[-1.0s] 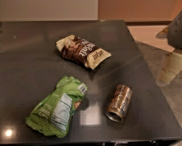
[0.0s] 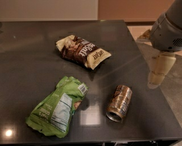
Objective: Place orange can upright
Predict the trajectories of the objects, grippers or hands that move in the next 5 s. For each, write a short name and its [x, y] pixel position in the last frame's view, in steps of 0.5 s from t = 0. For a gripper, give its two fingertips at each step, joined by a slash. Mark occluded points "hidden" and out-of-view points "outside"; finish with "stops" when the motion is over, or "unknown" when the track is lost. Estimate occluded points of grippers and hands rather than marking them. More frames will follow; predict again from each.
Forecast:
orange can: [120, 103] [120, 103] [120, 103] [120, 103] [120, 103] [120, 103] [121, 104] [123, 94] [123, 87] [119, 85] [117, 84]
robot gripper: [136, 41]/[151, 88] [123, 49]/[150, 95] [109, 57]/[149, 102] [104, 72]/[149, 112] [99, 88]/[150, 122] [103, 99]/[140, 123] [108, 104]/[130, 119] [109, 92]/[128, 110] [110, 80]/[125, 100] [109, 75]/[120, 96] [108, 73]/[117, 94]

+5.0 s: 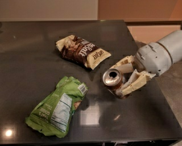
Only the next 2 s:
robot gripper: [108, 73]/[117, 94] [111, 72]/[116, 92] [115, 72]/[117, 90] [117, 72]/[117, 89] [118, 73]/[117, 90]

